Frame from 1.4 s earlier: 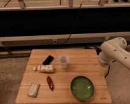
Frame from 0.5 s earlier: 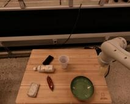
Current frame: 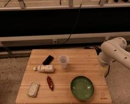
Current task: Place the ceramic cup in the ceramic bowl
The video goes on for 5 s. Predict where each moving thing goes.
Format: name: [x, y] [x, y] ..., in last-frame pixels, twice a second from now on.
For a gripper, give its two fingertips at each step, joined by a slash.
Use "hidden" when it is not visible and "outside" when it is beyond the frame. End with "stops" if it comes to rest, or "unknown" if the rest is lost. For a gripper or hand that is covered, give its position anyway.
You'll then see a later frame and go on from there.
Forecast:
robot's right gripper: [100, 75]/[96, 61] [95, 71]/[91, 57] [93, 68]/[87, 55] [89, 65]/[81, 52] [85, 64]/[76, 52] [83, 64]/[74, 53] [81, 65]/[71, 56] [78, 67]/[68, 58] [77, 68]/[66, 60] [76, 69]/[65, 61] [75, 70]/[63, 63]

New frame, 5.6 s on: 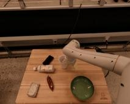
white translucent cup: [64, 62] [64, 62] [63, 62] [64, 62] [64, 63] [67, 66] [66, 65] [66, 66] [66, 66] [67, 67] [69, 70]
robot's right gripper: [75, 71]/[63, 64] [75, 71]/[64, 65] [76, 72]/[64, 65] [76, 72]/[64, 66] [75, 73]/[65, 67] [72, 72]/[67, 70] [69, 71]/[69, 70] [70, 71]/[69, 70] [70, 71]/[69, 70] [71, 70]/[71, 70] [73, 73]/[72, 73]

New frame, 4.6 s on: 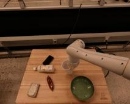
white translucent cup: [67, 67] [70, 70] [72, 73] [76, 75] [79, 75] [80, 73] [85, 77] [90, 81] [92, 86] [93, 88] [94, 90]
green ceramic bowl: [82, 88] [84, 89] [85, 91] [88, 93] [90, 95] stops
robot's right gripper: [71, 71]/[71, 70] [74, 74]/[73, 73] [77, 78]/[76, 78] [81, 80]/[80, 79] [83, 81]/[82, 80] [84, 78]/[83, 78] [90, 82]/[89, 81] [95, 88]/[94, 87] [100, 97]/[91, 87] [103, 101]/[91, 85] [102, 98]/[91, 83]

